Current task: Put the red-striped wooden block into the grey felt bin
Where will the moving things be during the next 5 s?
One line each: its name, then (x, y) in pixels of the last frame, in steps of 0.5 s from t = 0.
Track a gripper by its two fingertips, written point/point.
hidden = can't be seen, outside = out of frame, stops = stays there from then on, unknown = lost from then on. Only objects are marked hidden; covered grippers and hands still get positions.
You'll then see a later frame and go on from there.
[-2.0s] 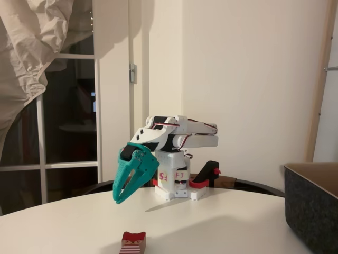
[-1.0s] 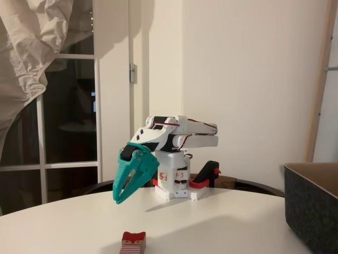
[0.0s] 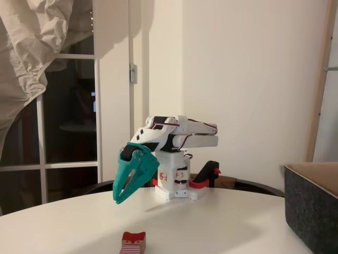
gripper: (95, 171)/(95, 171) (95, 171)/(95, 171) (95, 171)/(95, 171) (93, 140)/(93, 140) (108, 55)/(106, 53) (72, 22)/(68, 16) (89, 141)/(71, 126) (126, 181)/(102, 173) (162, 213)/(147, 214) outside outside

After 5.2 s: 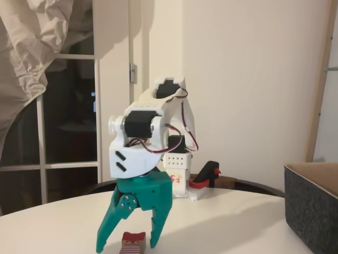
red-striped wooden block: (133, 247) (133, 247) (133, 247) (130, 248) (128, 250) (117, 238) (92, 188) (108, 128) (198, 125) (288, 121) hidden
gripper: outside outside outside outside outside outside (34, 188)/(22, 182) (69, 70)/(60, 59) (209, 26)/(202, 13) outside outside

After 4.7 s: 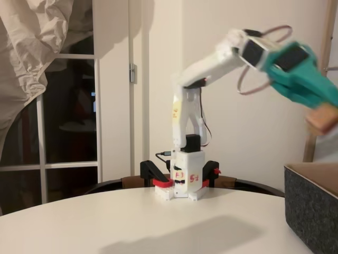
gripper: outside outside outside outside outside (192, 16)/outside (51, 85)/(43, 76) (69, 123)/(66, 119) (84, 151)/(84, 151) (90, 171)/(89, 170) (91, 173)/(91, 172)

